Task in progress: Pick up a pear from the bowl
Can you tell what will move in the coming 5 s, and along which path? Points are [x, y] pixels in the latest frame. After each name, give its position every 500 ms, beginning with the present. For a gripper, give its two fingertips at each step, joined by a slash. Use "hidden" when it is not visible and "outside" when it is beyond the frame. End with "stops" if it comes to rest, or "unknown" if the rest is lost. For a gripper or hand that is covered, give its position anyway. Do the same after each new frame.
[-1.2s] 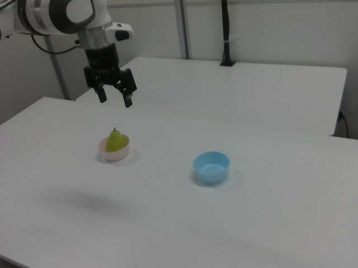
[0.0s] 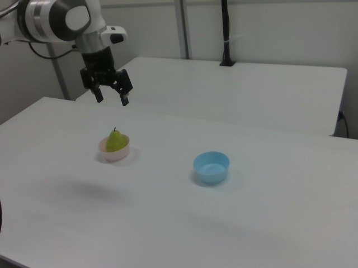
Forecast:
green pear: [116, 142] [116, 142] [116, 142] [116, 142] [116, 142] [116, 142] [115, 142] [115, 142] [122, 137] [133, 130] [143, 126]
gripper: [126, 104]/[102, 102] [111, 111]/[88, 109] [112, 124]/[91, 122] [119, 135]/[99, 133] [123, 141]/[103, 139] [124, 145]/[105, 143] [124, 147]/[108, 146] [124, 146]/[110, 145] [120, 132]/[105, 130] [128, 125]/[113, 123] [157, 131]/[141, 129]

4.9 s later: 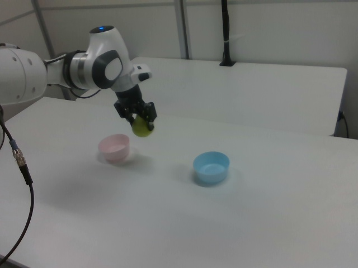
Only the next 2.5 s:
green pear: [142, 124] [149, 135] [157, 146] [162, 153] stops
gripper: [151, 129]/[136, 127] [164, 143]/[149, 141] [170, 154]/[154, 151] [172, 156]/[155, 153] [170, 142]/[149, 138] [149, 118]/[126, 115]

